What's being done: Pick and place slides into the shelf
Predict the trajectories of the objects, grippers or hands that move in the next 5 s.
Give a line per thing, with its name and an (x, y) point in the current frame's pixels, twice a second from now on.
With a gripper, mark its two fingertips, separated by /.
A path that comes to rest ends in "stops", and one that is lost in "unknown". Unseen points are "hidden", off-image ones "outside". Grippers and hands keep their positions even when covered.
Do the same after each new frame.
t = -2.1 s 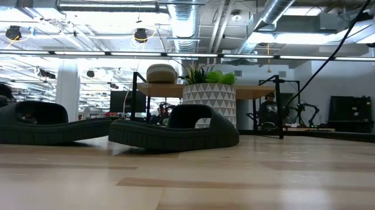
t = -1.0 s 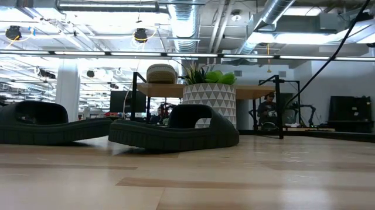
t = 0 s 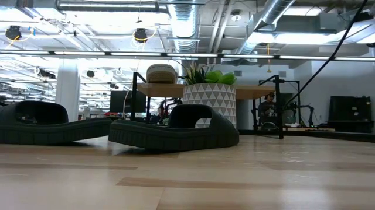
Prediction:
white slide sandal: hidden hidden hidden hidden hidden hidden hidden hidden hidden (207, 6) (207, 18)
robot's left gripper: outside outside outside outside outside outside outside outside outside outside (208, 7)/(208, 7)
robot's right gripper: outside outside outside outside outside outside outside outside outside outside outside/(327, 1)

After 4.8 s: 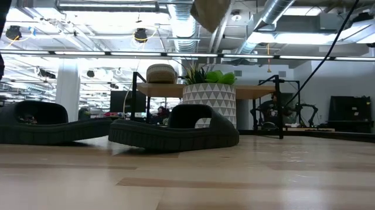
white slide sandal: (210, 12) (202, 28) (195, 39) (197, 51) (202, 59) (199, 59) (197, 69) (195, 76) (191, 77) stops
robot's left gripper: outside (203, 20)/(203, 20) (195, 29)/(195, 29) (197, 43)/(197, 43) (209, 41)/(209, 41) (198, 44)/(198, 44) (201, 60)/(201, 60) (199, 67)/(199, 67) (193, 73)/(193, 73) (194, 76)/(194, 77) (194, 78)/(194, 79)
robot's right gripper: outside outside/(335, 7) outside/(327, 10) outside/(323, 7) outside/(320, 7) stops

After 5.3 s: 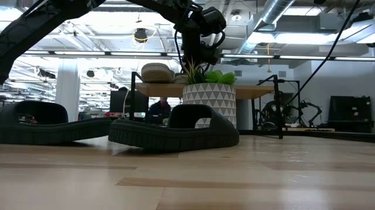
robot's left gripper: (194, 79)/(194, 80) (194, 79)/(193, 80) (193, 78)/(192, 82) (193, 74)/(190, 82) (194, 71)/(191, 80) (195, 54)/(192, 63) outside outside outside outside (72, 10)/outside
robot's right gripper: outside/(318, 5) outside/(318, 5) outside/(318, 5) outside/(318, 5) outside/(318, 4) outside/(318, 4) outside outside outside outside outside

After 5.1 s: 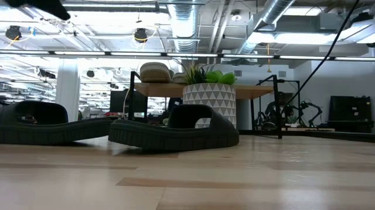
robot's left gripper: (72, 17)/outside (75, 29)/(80, 6) (88, 41)/(96, 17) (96, 67)/(109, 55) (60, 105)/(71, 103) (109, 81)/(117, 78) (111, 88)/(126, 83) (95, 121)/(113, 120) (90, 140)/(107, 143) (93, 152)/(106, 156) (98, 152)/(99, 153)

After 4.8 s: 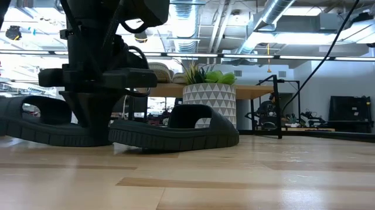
black slide sandal: (50, 124) (50, 125) (45, 124) (37, 116) (37, 101) (43, 85) (71, 68) (100, 51) (129, 32) (162, 12) (189, 4)
robot's left gripper: (99, 153)/(101, 153) (96, 143)/(97, 143) (78, 141)/(79, 141) (54, 126)/(54, 126) (26, 117)/(26, 117) (54, 73)/(54, 73) (81, 41)/(81, 41) (101, 28)/(101, 28) (121, 15)/(121, 15) outside outside
robot's right gripper: outside outside outside outside outside outside outside (305, 2)/(292, 3) (300, 4)/(291, 5) (297, 5)/(290, 7) outside/(305, 7)

